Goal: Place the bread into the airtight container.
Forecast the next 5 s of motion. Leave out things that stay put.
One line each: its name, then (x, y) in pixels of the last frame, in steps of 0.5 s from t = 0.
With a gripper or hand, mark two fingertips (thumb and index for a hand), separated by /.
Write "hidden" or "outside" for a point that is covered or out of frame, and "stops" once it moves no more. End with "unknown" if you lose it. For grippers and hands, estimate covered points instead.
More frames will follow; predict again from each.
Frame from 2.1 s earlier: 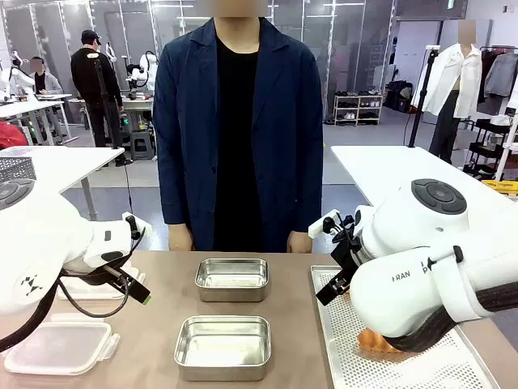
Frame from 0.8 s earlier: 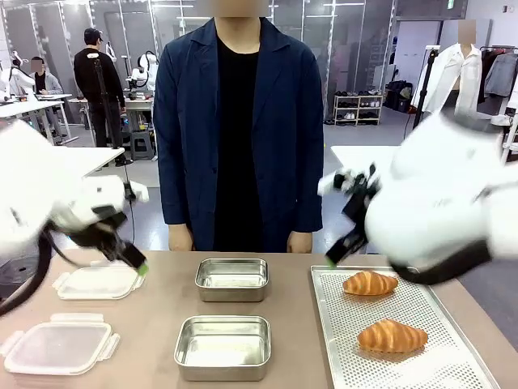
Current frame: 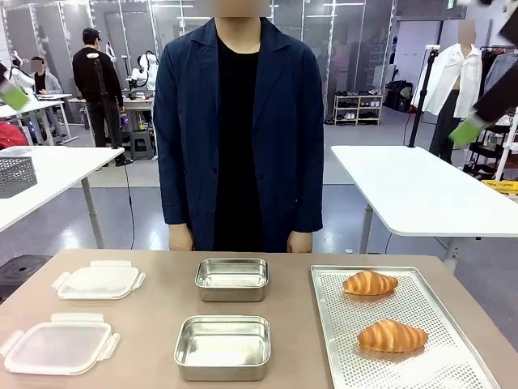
robot's left gripper: (25, 112)/outside outside outside stops
robot's right gripper: (488, 120)/(460, 136) outside outside outside (472, 156)/(492, 196) (420, 249)/(437, 286) (407, 280)/(422, 315) (407, 279)/(421, 315) (404, 284)/(418, 320) (397, 302)/(408, 336) (394, 311)/(405, 344)

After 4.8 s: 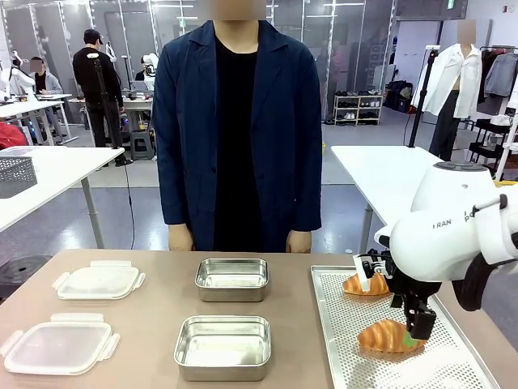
large croissant: (393, 336) (393, 336) (393, 336) (391, 334) (358, 321) (316, 304) (258, 310) (234, 323) (228, 335) (226, 346) (225, 348)
robot's right gripper: (397, 309)/(408, 343) (392, 317)/(401, 350) (390, 327)/(398, 357) (388, 330)/(393, 350) (385, 313)/(390, 332) (326, 301)/(327, 320) (255, 309)/(253, 328) (237, 320)/(233, 338) (232, 323)/(226, 352) stops

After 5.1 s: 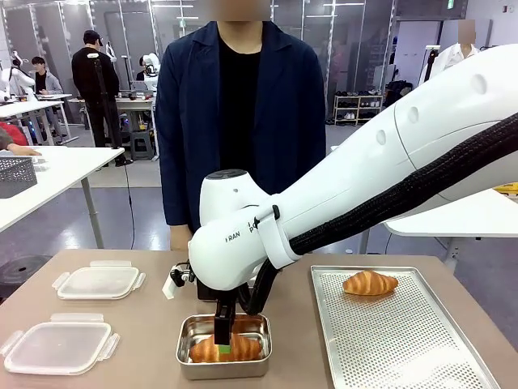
large clear plastic lid: (59, 346) (59, 346) (59, 346) (59, 346) (59, 346) (61, 341) (93, 305) (170, 285) (222, 320) (221, 331) (221, 341)
hand on the left: (194, 253)/(189, 261) (196, 252)/(190, 260) (201, 249)/(196, 257) (202, 242)/(201, 249) (142, 255)/(137, 262) (39, 300)/(26, 308) (45, 301)/(41, 311) (117, 283)/(119, 294) (180, 316)/(175, 333) (197, 312)/(202, 346) (215, 309)/(228, 359)
hand on the right: outside outside (296, 250)/(301, 259) (263, 231)/(262, 241) (202, 244)/(197, 260) (127, 297)/(123, 318) (137, 291)/(135, 310) (216, 274)/(223, 286) (261, 313)/(274, 324) (246, 311)/(251, 338) (231, 309)/(227, 353)
robot's right gripper: (231, 320)/(224, 352) (231, 320)/(224, 352) (238, 297)/(231, 328) (323, 244)/(313, 270) (405, 257)/(404, 286) (410, 262)/(413, 293) (403, 246)/(410, 274) (371, 252)/(380, 276) (390, 250)/(394, 274) outside outside

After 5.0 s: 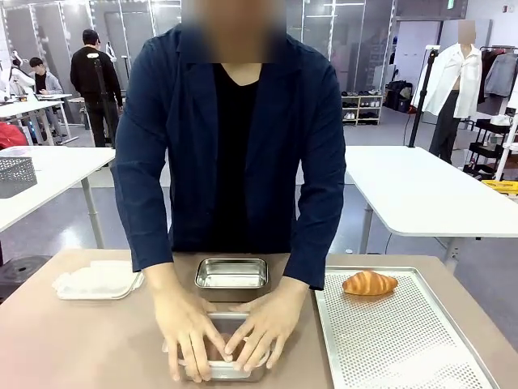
hand on the left: (215, 309)/(228, 359) (210, 325)/(180, 387) (187, 323)/(162, 364) (197, 247)/(189, 264) (203, 237)/(197, 247) (207, 242)/(202, 250) (212, 247)/(206, 253) (218, 245)/(213, 251) (223, 242)/(219, 250) (204, 244)/(200, 250) (195, 246)/(191, 252)
hand on the right: (231, 309)/(227, 353) (234, 318)/(250, 382) (263, 340)/(265, 372) (315, 244)/(313, 254) (317, 232)/(317, 238) (306, 241)/(309, 248) (298, 249)/(304, 255) (305, 249)/(310, 255) (311, 249)/(316, 255) (288, 249)/(293, 255) (279, 248)/(284, 254)
robot's right gripper: outside outside outside outside outside outside outside outside (418, 236)/(420, 268) (385, 241)/(393, 270) (384, 244)/(390, 272)

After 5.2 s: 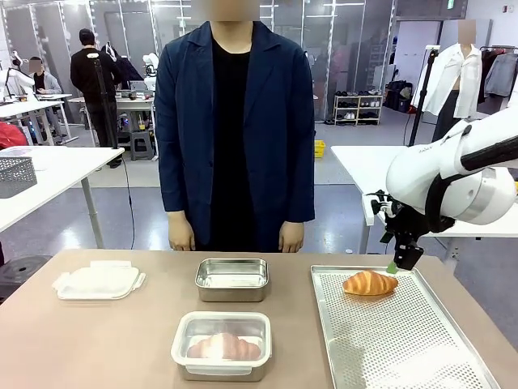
small croissant: (370, 284) (370, 284) (370, 284) (370, 284) (370, 284) (369, 279) (352, 256) (302, 246) (253, 251) (232, 264) (226, 275)
robot's right gripper: (384, 244)/(390, 271) (370, 254)/(379, 281) (362, 261)/(372, 285) (363, 273)/(373, 295) (364, 280)/(370, 291) (365, 279)/(368, 286) (349, 253)/(351, 260) (295, 238)/(296, 245) (247, 251)/(246, 258) (224, 261)/(222, 270) (225, 261)/(220, 275)

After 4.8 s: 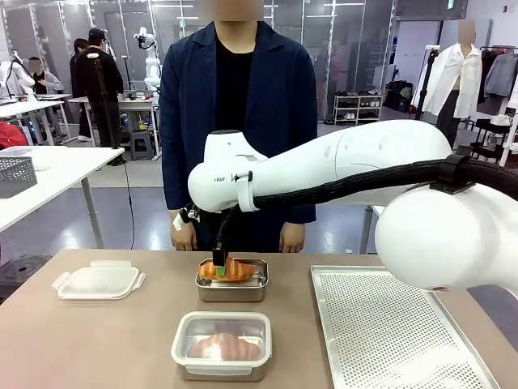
small croissant: (226, 270) (227, 283) stops
small clear plastic lid: (99, 281) (99, 281) (99, 281) (99, 281) (99, 281) (99, 281) (99, 281) (111, 273) (165, 243) (192, 256) (220, 268)
hand on the left: (196, 246)/(191, 253) (197, 246)/(193, 253) (198, 246)/(194, 253) (199, 246)/(194, 253) (196, 246)/(191, 253) (190, 246)/(186, 252) (154, 245)/(152, 254) (79, 258)/(73, 269) (128, 234)/(132, 242) (160, 249)/(154, 259) (192, 264)/(176, 276)
hand on the right: (280, 248)/(285, 254) (280, 248)/(285, 254) (281, 247)/(286, 254) (281, 247)/(286, 254) (279, 248)/(284, 254) (275, 249)/(279, 255) (233, 247)/(237, 256) (154, 248)/(153, 267) (196, 227)/(187, 245) (222, 242)/(221, 259) (248, 257)/(256, 273)
robot's right gripper: (226, 257)/(219, 276) (226, 257)/(220, 275) (227, 256)/(221, 275) (227, 256)/(220, 275) (229, 255)/(222, 274) (280, 218)/(266, 234) (363, 169)/(336, 177) (419, 92)/(382, 99) outside (435, 56)/(393, 61) (434, 55)/(392, 59)

